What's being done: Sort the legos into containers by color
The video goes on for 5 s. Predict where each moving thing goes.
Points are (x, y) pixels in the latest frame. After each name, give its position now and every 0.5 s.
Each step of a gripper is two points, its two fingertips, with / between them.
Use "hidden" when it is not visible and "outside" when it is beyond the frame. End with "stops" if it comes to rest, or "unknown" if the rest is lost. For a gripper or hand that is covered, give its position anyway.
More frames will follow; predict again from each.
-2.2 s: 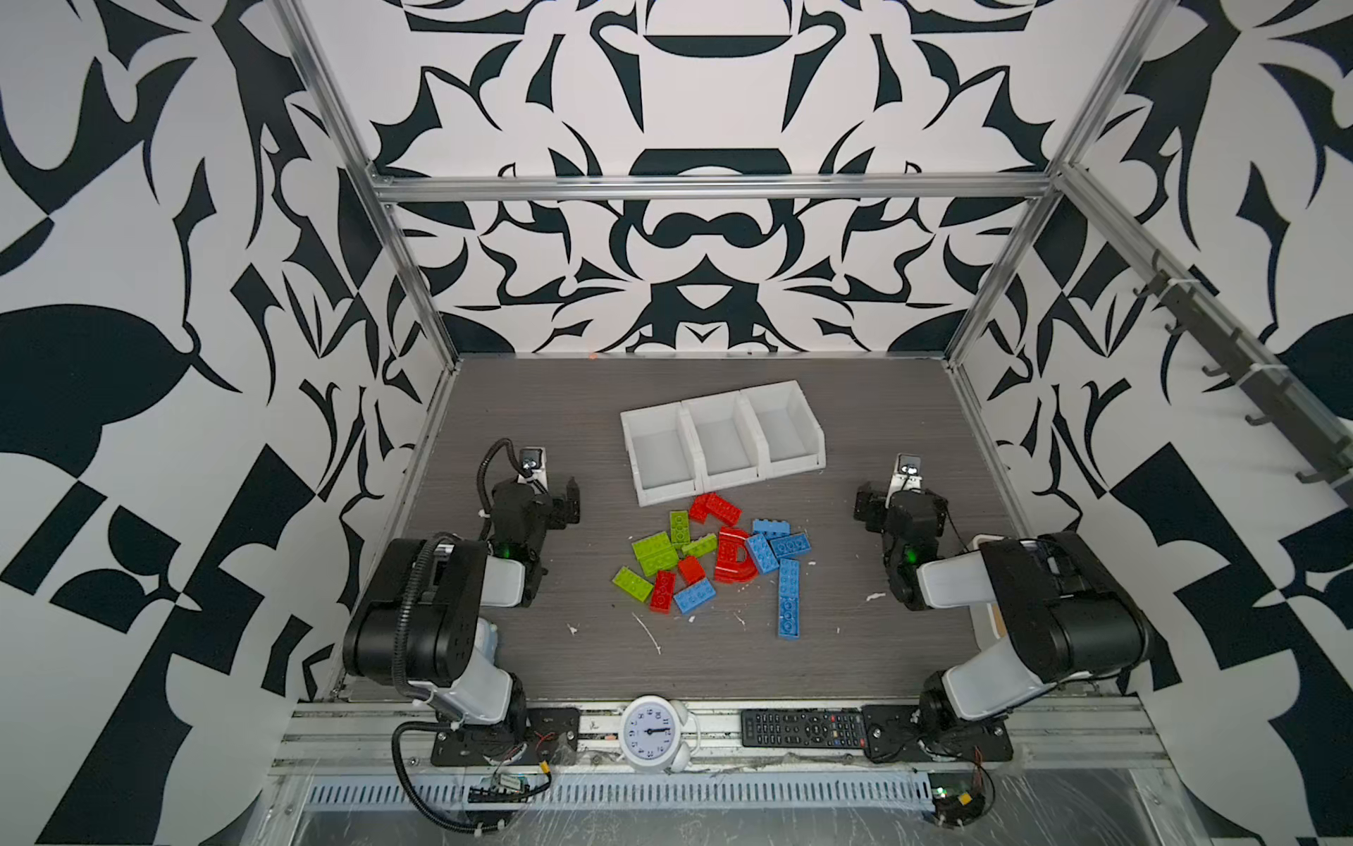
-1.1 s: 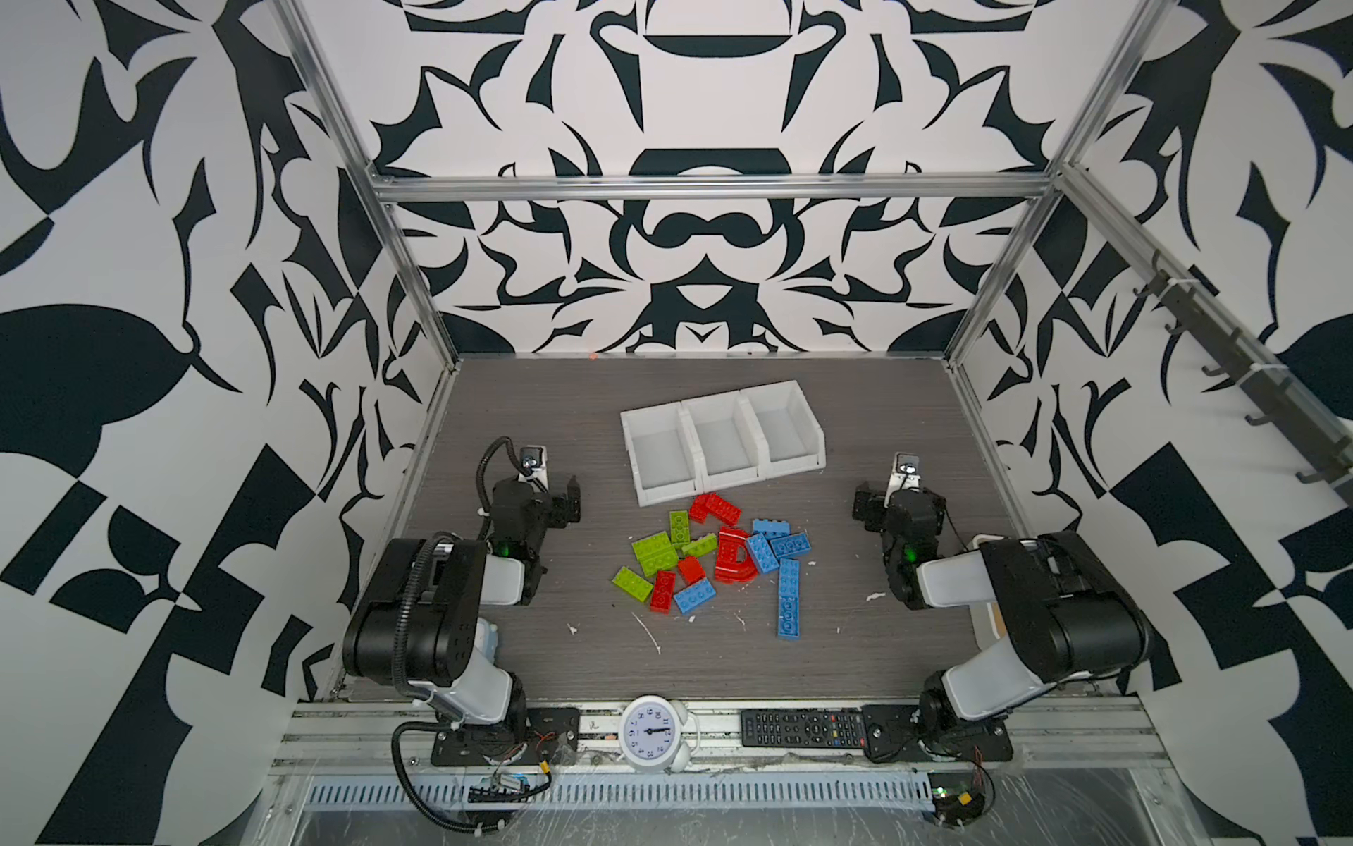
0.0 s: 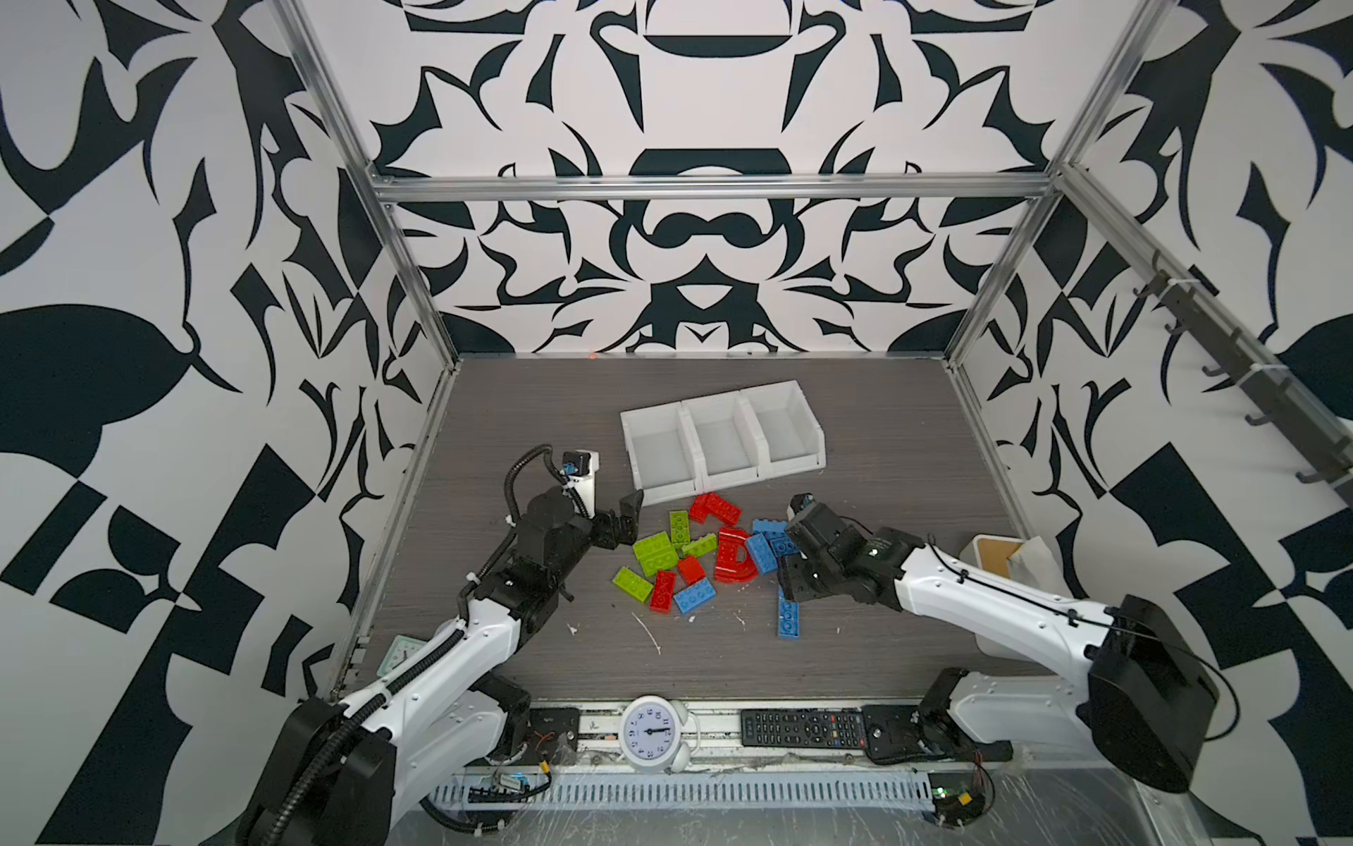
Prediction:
blue lego brick: (789, 577) hidden hidden hidden (786, 567) hidden hidden (785, 437) stops
robot's right gripper: (781, 577)/(817, 571) (775, 588)/(811, 582) (777, 578)/(807, 573) (778, 576)/(802, 572) (791, 567)/(809, 565) (811, 491)/(829, 490) (782, 417)/(797, 415) (776, 425)/(791, 423) (776, 423)/(798, 419) (772, 514)/(796, 506) (790, 568)/(816, 563)

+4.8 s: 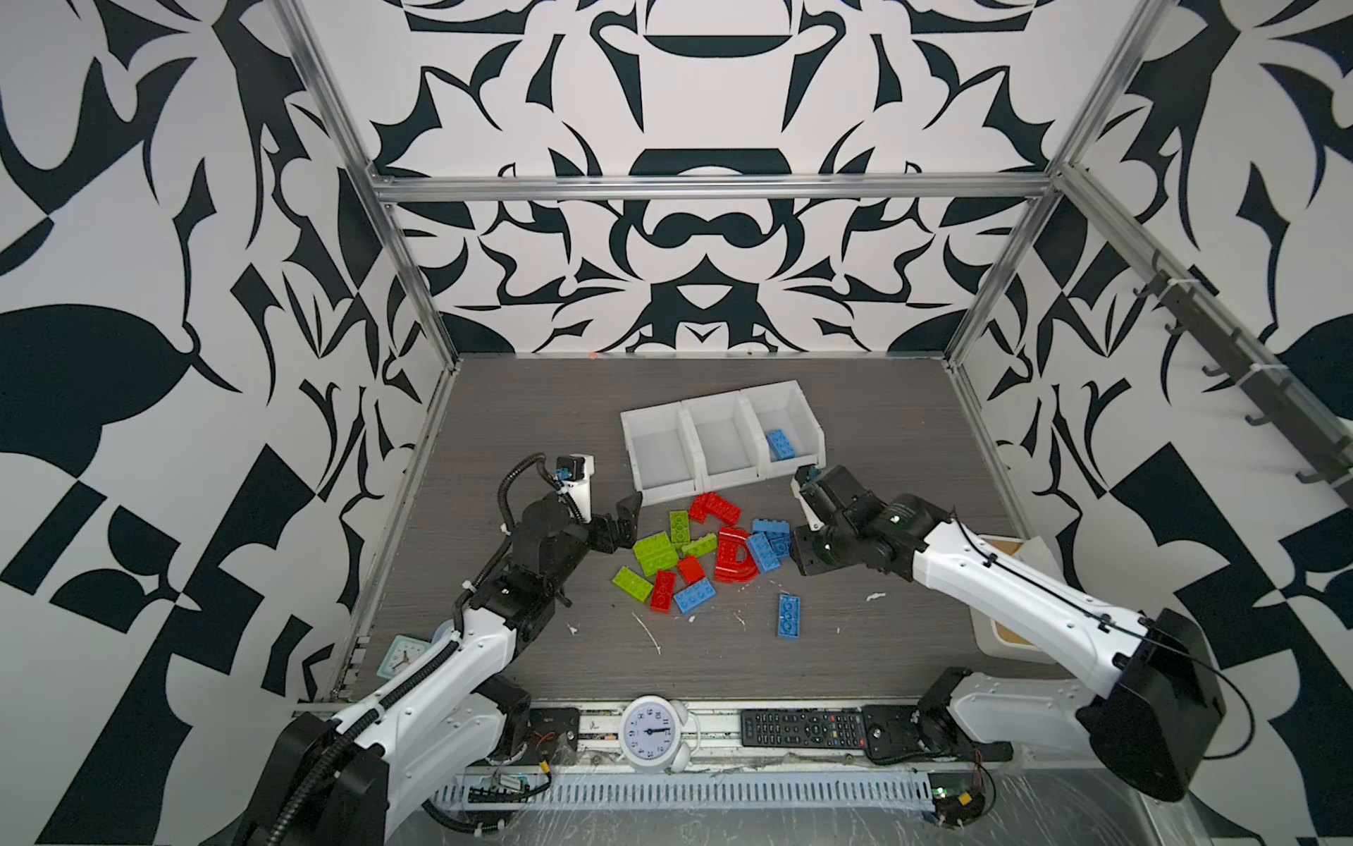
blue lego brick: (789, 618) (789, 618) (789, 618) (789, 618) (795, 620) (795, 556) (797, 450) (790, 440) (783, 429) stops
robot's right gripper: (791, 553)/(816, 548) (787, 587)/(814, 582) (779, 597)/(806, 593) (777, 605)/(803, 600) (778, 604)/(796, 601) (780, 539)/(798, 537) (783, 435)/(799, 433) (778, 410)/(793, 408) (769, 407)/(792, 404) (774, 451)/(797, 448) (746, 523)/(769, 514)

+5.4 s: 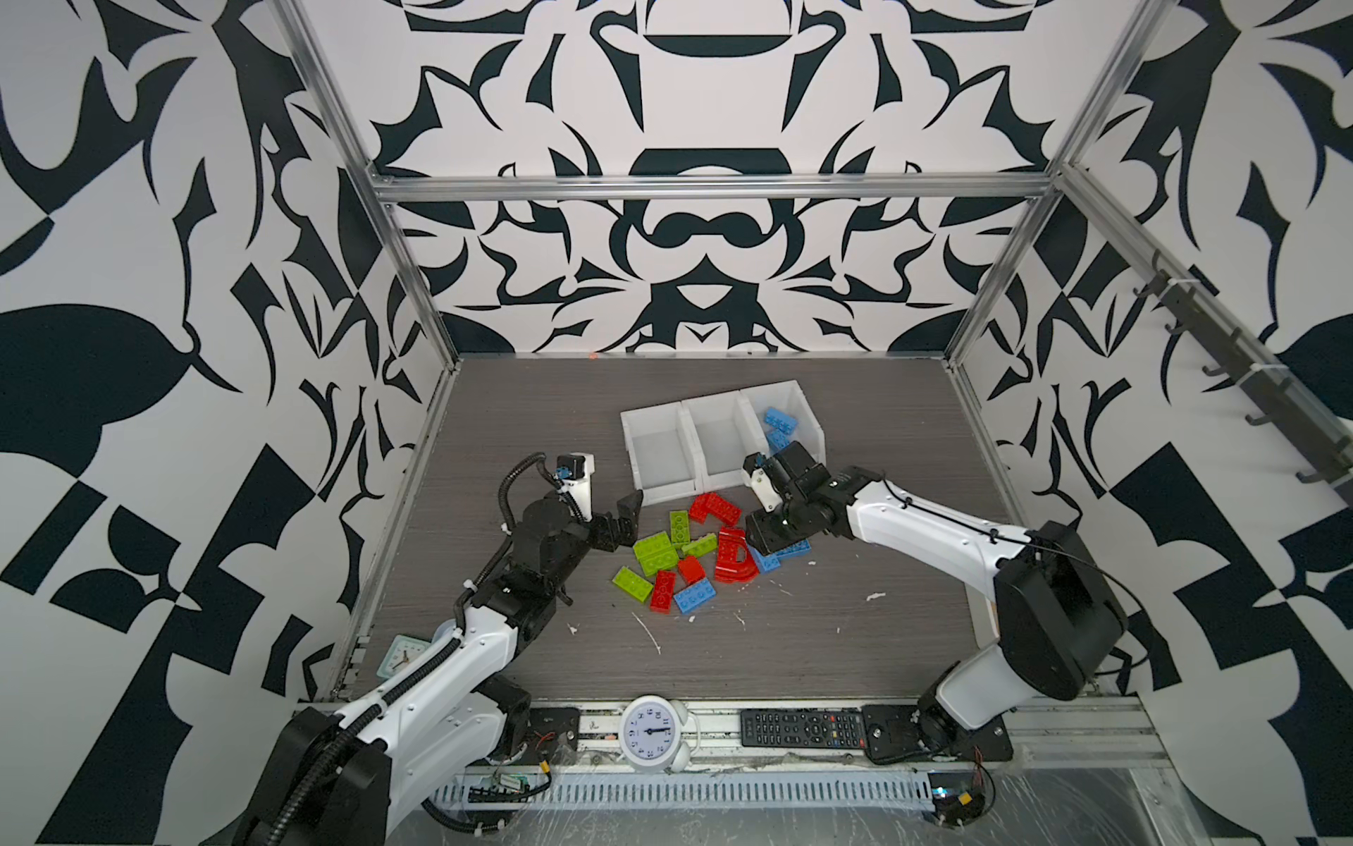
blue lego brick: (761, 552) (761, 552) (763, 552) (765, 554) (769, 549) (776, 522) (793, 425) (778, 431) stops
robot's right gripper: (747, 540)/(769, 530) (746, 546)/(766, 536) (749, 548)/(765, 540) (752, 547)/(766, 540) (755, 542)/(770, 535) (766, 513)/(781, 507) (782, 415)/(797, 412) (769, 417)/(783, 415) (766, 426)/(786, 423) (771, 459)/(792, 450) (758, 520)/(776, 504)

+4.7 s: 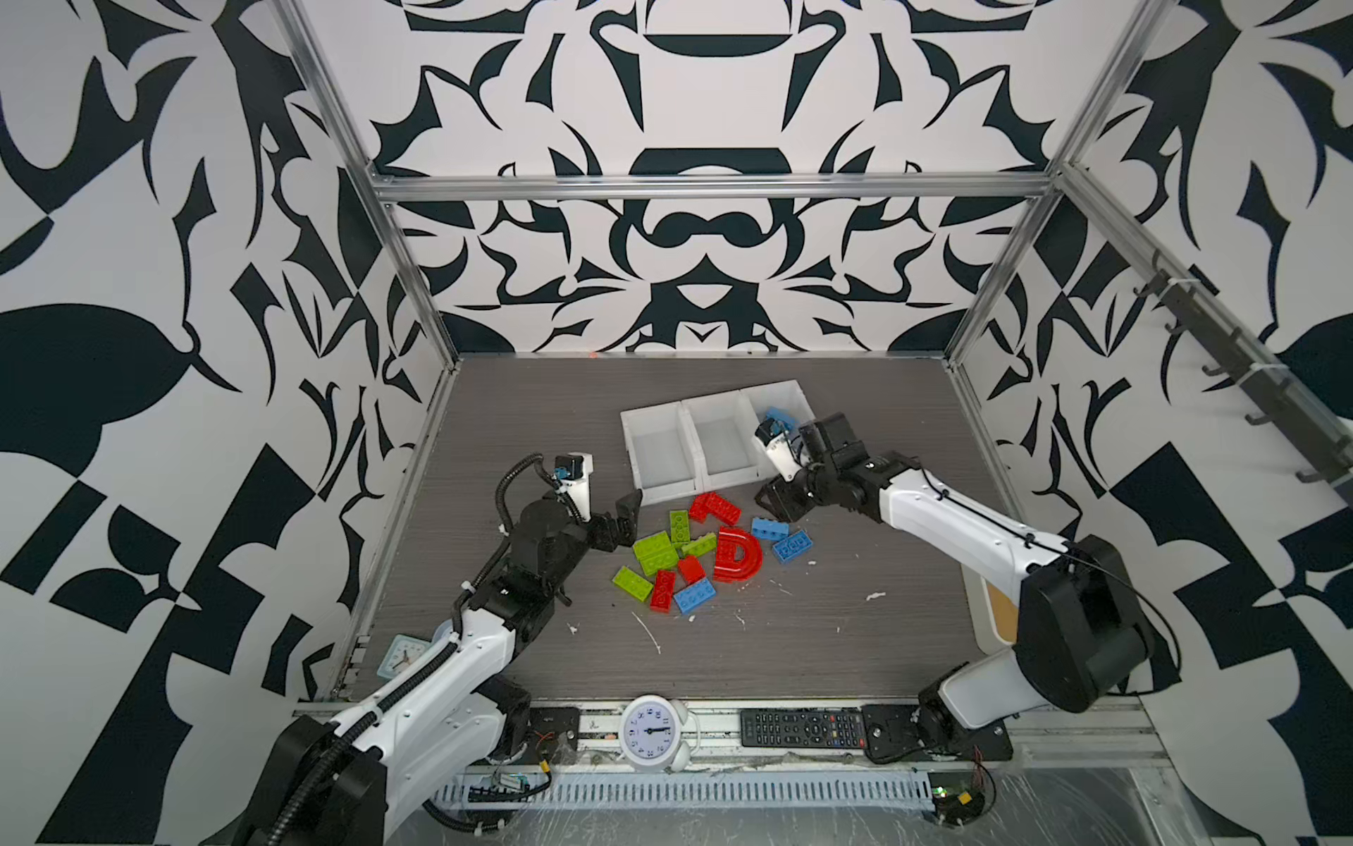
blue lego brick: (769, 529) (769, 529) hidden hidden hidden (774, 515) (793, 467) (803, 413) (801, 422) (795, 440) (795, 440)
robot's right gripper: (758, 500)/(777, 486) (760, 526)/(777, 510) (756, 527)/(772, 510) (755, 533)/(770, 517) (760, 526)/(771, 515) (766, 513)/(775, 507) (796, 464)/(807, 460) (797, 397)/(808, 394) (795, 413)/(806, 410) (787, 421)/(810, 415) (783, 473)/(809, 464)

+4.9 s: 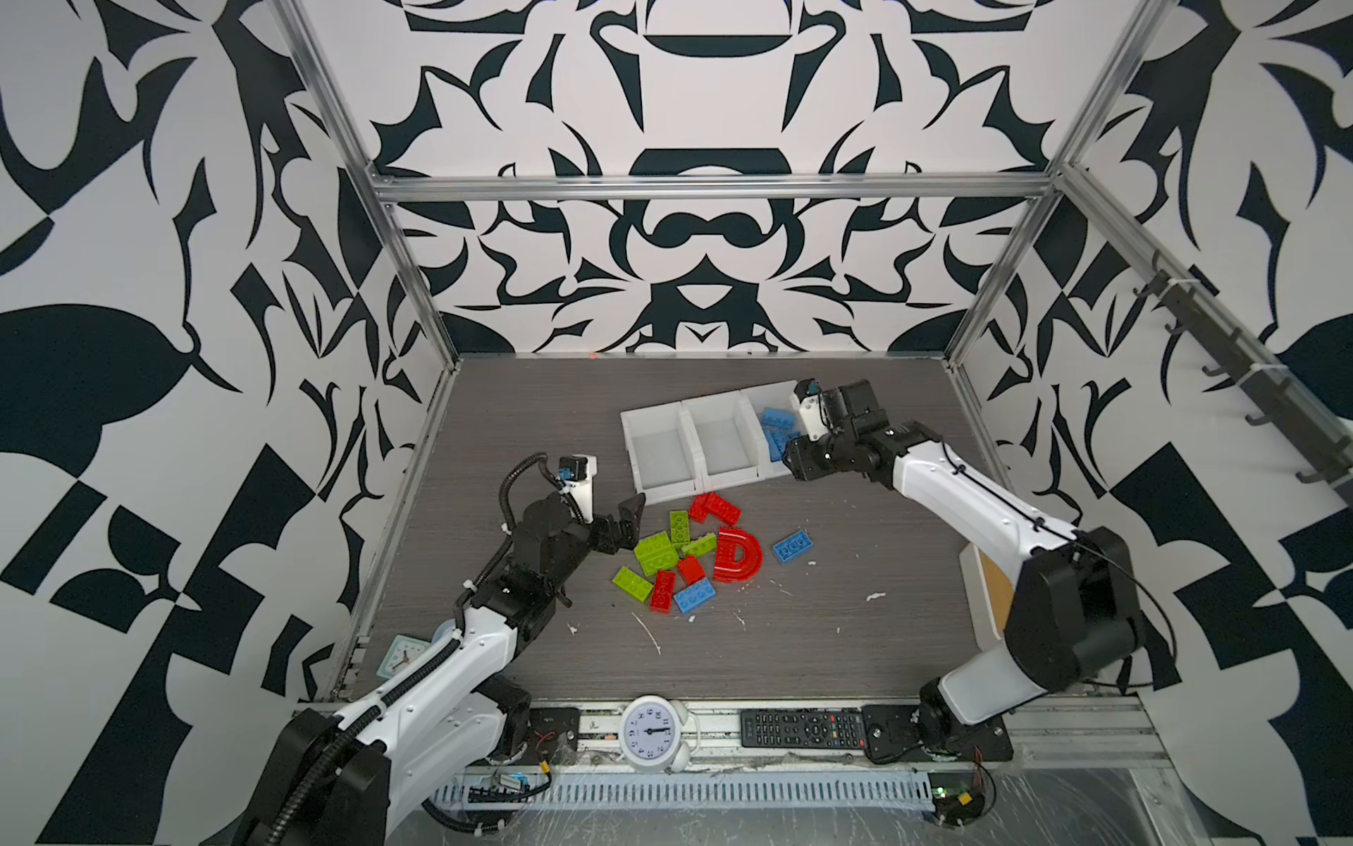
robot's right gripper: (784, 460)/(811, 452) (778, 530)/(808, 515) (778, 548)/(809, 530) (776, 548)/(806, 528) (775, 554)/(806, 534) (777, 554)/(806, 536) (778, 551)/(806, 534) (782, 517)/(812, 503) (777, 437)/(807, 427) (769, 406)/(798, 398) (762, 408)/(793, 399)

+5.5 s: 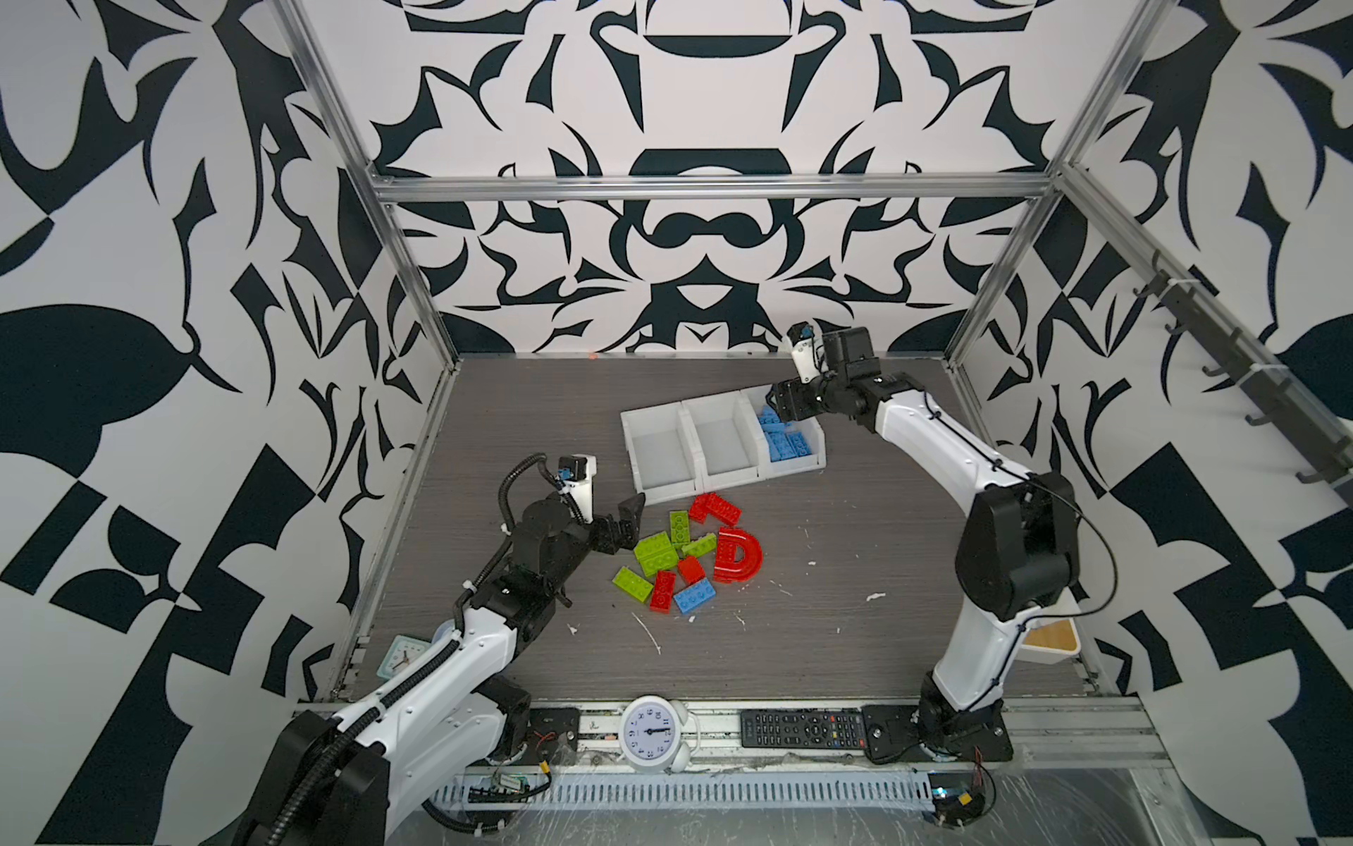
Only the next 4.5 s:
red lego brick: (723, 510) (723, 510) (723, 510) (723, 510) (723, 510) (723, 510) (723, 510) hidden (727, 489) (730, 437)
robot's right gripper: (766, 399)/(801, 387) (743, 466)/(771, 447) (722, 511)/(745, 491) (712, 522)/(732, 501) (711, 516)/(729, 497) (711, 516)/(726, 501) (709, 517)/(724, 501) (712, 519)/(723, 507) (718, 506)/(730, 495) (722, 434)/(737, 427)

